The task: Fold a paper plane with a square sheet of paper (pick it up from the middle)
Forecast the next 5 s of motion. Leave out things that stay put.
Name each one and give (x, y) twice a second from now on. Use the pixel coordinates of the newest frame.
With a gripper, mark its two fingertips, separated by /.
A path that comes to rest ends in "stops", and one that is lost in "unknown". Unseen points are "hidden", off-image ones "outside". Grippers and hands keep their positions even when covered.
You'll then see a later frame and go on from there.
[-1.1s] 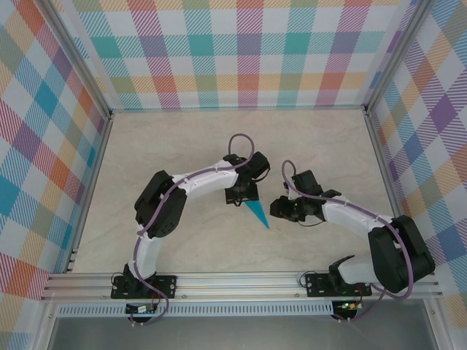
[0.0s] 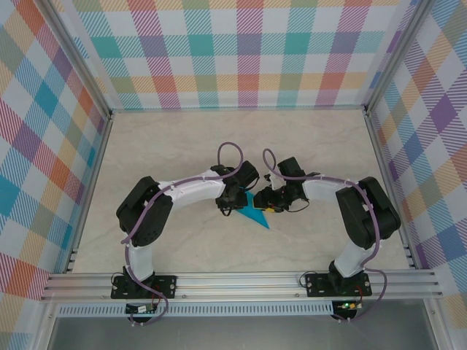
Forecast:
blue folded paper: (251, 207) (251, 207) (251, 207) (251, 208) (251, 198) (250, 182) (251, 185) stops
robot's left gripper: (231, 206)/(236, 206) (232, 207)/(236, 206) (232, 207)/(237, 206) (233, 207)/(238, 206) (222, 201)/(228, 199) (197, 209)/(205, 206) (194, 210)/(202, 206) (196, 210)/(204, 207) (196, 211)/(205, 207) (195, 206)/(204, 203) (191, 203)/(200, 200)
robot's right gripper: (253, 207)/(261, 209) (255, 201)/(265, 203) (250, 207)/(259, 208) (250, 211)/(256, 211) (256, 203)/(256, 203) (255, 189)/(255, 189) (255, 195)/(259, 194) (253, 195)/(260, 195) (251, 194)/(260, 194) (251, 180)/(265, 180) (263, 175)/(275, 177)

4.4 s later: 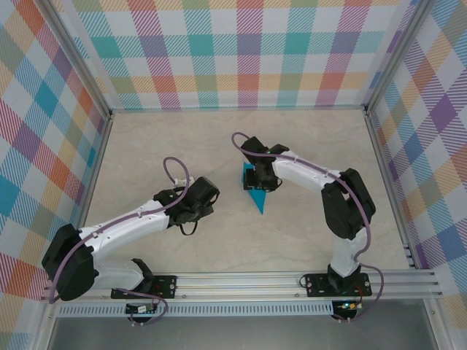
robot's left gripper: (196, 207)/(204, 204) (191, 203)/(200, 200) (192, 204)/(201, 201) (192, 205)/(201, 202) (192, 205)/(201, 202) (192, 205)/(200, 202) (192, 205)/(200, 202) (191, 205)/(200, 202) (175, 199)/(194, 194) (126, 197)/(153, 188) (142, 182)/(168, 178)
robot's right gripper: (250, 187)/(264, 187) (268, 168)/(281, 170) (256, 186)/(269, 188) (252, 190)/(260, 191) (254, 191)/(255, 191) (254, 190)/(257, 190) (249, 190)/(258, 190) (248, 187)/(260, 187) (279, 157)/(301, 158) (320, 184)/(347, 188) (310, 172)/(334, 173)

